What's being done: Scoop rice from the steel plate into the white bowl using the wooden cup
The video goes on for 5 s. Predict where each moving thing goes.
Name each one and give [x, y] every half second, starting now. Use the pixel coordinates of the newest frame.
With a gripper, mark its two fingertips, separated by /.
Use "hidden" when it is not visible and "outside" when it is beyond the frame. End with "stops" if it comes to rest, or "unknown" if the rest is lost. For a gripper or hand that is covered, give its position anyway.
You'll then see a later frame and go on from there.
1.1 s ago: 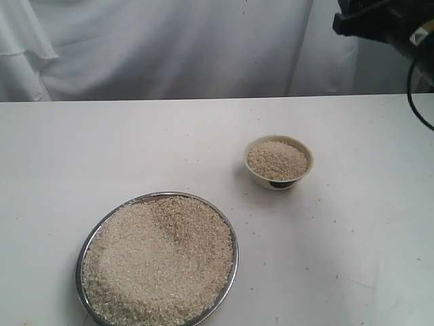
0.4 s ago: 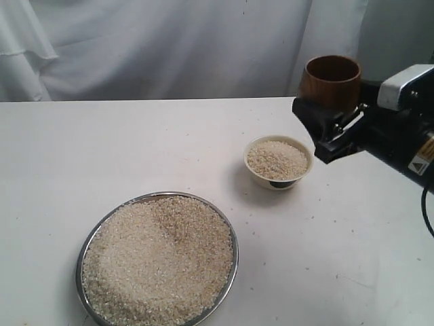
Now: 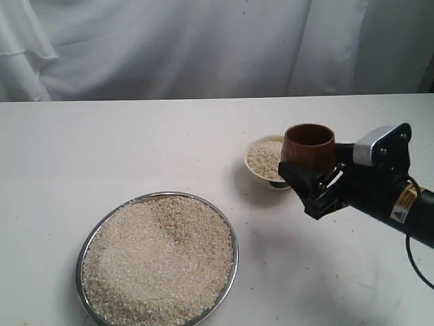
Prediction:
wooden cup: [308, 153] [297, 179] [294, 196] [292, 210] [295, 211] [299, 213] stops
robot's right gripper: [281, 166]/[313, 147] [272, 195]/[300, 171] [288, 190]/[315, 164] [273, 230]/[288, 198] [273, 229]/[288, 199] [270, 230]/[290, 194] [284, 169]/[309, 131] [317, 77]/[322, 70] outside outside outside

